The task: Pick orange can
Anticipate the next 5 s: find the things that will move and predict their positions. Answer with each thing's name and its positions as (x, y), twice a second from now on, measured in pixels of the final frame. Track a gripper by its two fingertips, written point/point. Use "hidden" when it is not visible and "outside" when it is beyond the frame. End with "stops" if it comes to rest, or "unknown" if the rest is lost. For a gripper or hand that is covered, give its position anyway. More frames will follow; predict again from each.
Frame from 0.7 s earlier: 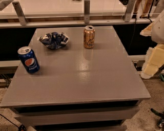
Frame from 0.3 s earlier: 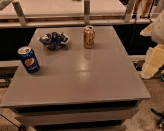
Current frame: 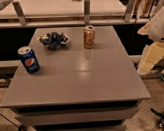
robot gripper with yellow fingers: (141, 73)/(139, 32) (130, 62)/(129, 28) (121, 54)/(122, 24) (112, 48)/(115, 21) (103, 42)/(109, 18) (99, 41)/(104, 18) (95, 40)/(99, 18) (93, 41)/(98, 20) (90, 41)/(93, 23) (86, 40)/(89, 27) (85, 37)/(88, 26)

